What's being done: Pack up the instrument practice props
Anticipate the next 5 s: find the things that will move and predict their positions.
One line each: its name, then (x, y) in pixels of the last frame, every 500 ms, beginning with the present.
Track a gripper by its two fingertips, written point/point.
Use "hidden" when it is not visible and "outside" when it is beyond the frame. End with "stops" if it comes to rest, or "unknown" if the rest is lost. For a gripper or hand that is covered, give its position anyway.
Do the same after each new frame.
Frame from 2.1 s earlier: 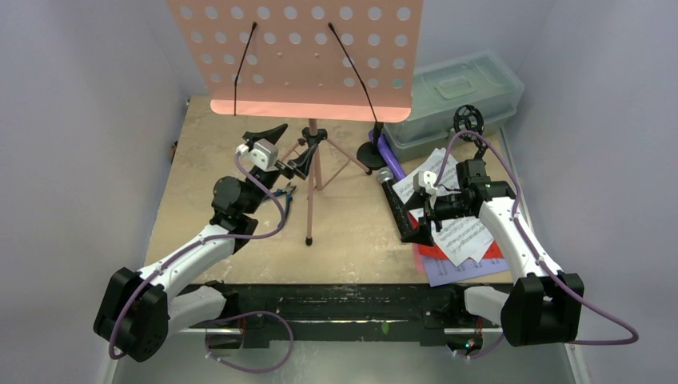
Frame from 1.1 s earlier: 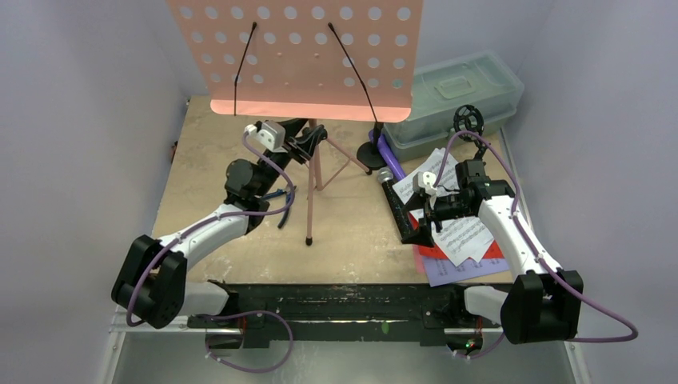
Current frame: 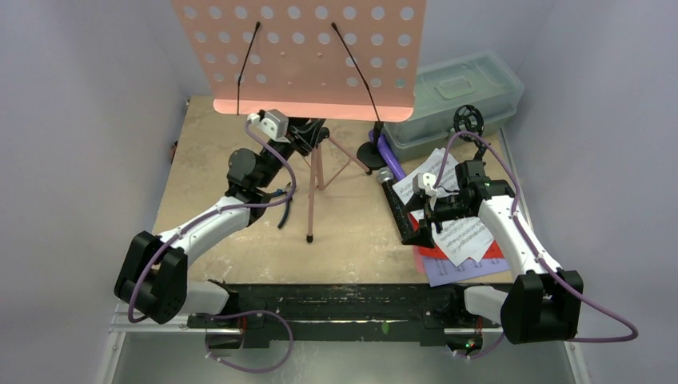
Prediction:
pink perforated music stand: (306, 86) (306, 81) (294, 74) (276, 77) (261, 89) (262, 96) (275, 109) (285, 127) (278, 143) (271, 159) (271, 160)
robot's left gripper: (316, 111)/(323, 115) (317, 109)/(320, 110) (310, 97)/(314, 98) (306, 93)/(309, 93) (303, 105)/(305, 104) (298, 118)/(300, 117) (296, 130)/(298, 128) (296, 159)/(299, 158) (291, 163)/(293, 161) (285, 170)/(287, 168) (285, 172)/(287, 170)
robot's right gripper: (402, 241)/(401, 213) (402, 241)/(401, 213) (401, 236)/(400, 207) (383, 197)/(383, 164) (353, 164)/(360, 141) (346, 175)/(346, 174) (331, 203)/(336, 185) (328, 204)/(332, 186) (325, 218)/(326, 201) (302, 224)/(302, 217) (309, 211)/(311, 205)

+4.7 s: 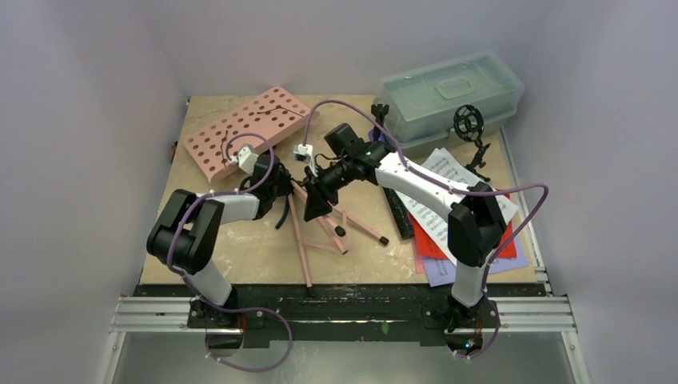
pink perforated music stand: (270, 160) (272, 160) (272, 160) (273, 161) (271, 162) (268, 163) (264, 163) (259, 164) (254, 162) (246, 151) (243, 147)
robot's left gripper: (283, 172)/(285, 170) (283, 172)/(289, 163) (280, 153)/(290, 139) (279, 206)/(294, 199) (292, 244)/(305, 237) (306, 240)/(317, 234) (296, 228)/(309, 222) (276, 210)/(296, 203) (260, 213)/(281, 207) (251, 211)/(274, 205) (247, 208)/(274, 201)
robot's right gripper: (305, 219)/(306, 212) (309, 210)/(311, 205) (309, 213)/(312, 204) (324, 220)/(328, 204) (335, 218)/(335, 218) (340, 239)/(340, 239) (342, 241)/(343, 229) (336, 228)/(343, 212) (333, 195)/(335, 192) (324, 178)/(326, 174) (315, 169)/(330, 152)

